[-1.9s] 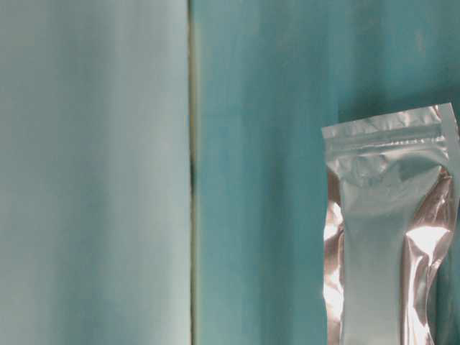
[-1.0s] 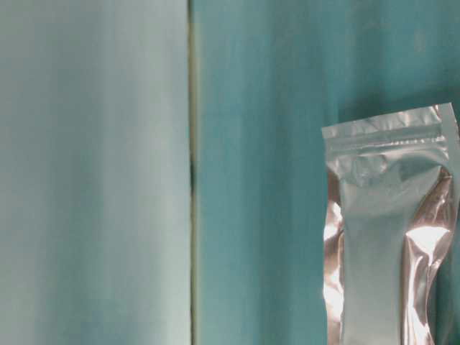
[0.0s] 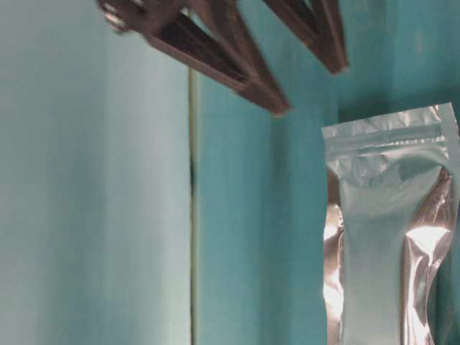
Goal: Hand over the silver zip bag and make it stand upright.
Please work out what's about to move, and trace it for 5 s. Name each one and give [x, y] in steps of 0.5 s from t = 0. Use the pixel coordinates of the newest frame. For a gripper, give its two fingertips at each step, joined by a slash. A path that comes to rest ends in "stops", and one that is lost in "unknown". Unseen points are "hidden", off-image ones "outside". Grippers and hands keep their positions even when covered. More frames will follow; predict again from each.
silver zip bag: [388, 241] [388, 241] [388, 242] [374, 238] [303, 192] [235, 155] [184, 145] [175, 154] [199, 158] [219, 161] [219, 162]
left gripper: [284, 112]/[341, 70] [328, 153]/[374, 111] [348, 197]/[382, 151] [340, 206]/[353, 170] [241, 177]/[241, 159] [157, 156]/[150, 151] [114, 155]/[109, 155] [118, 165]/[115, 163] [147, 167]/[144, 166] [172, 169]/[167, 168] [171, 171]/[167, 169]

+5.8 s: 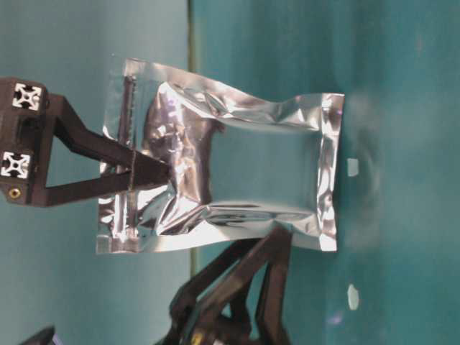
silver zip bag: [219, 163] [219, 163] [219, 164] [218, 166] [218, 168] [216, 172] stops
left gripper: [170, 173]/[166, 171] [170, 173]/[166, 171] [169, 174]/[166, 172] [168, 175]/[163, 173] [181, 161]/[154, 163] [151, 108]/[121, 121] [100, 49]/[85, 73] [57, 8]/[53, 22] outside outside outside
right gripper: [283, 229]/[257, 224] [312, 177]/[284, 181] [313, 168]/[291, 172] [308, 169]/[301, 172] [307, 170]/[301, 173] [306, 172]/[301, 175] [307, 172]/[301, 175] [307, 172]/[302, 175] [310, 172]/[304, 175] [312, 173]/[306, 176] [314, 173]/[308, 176]

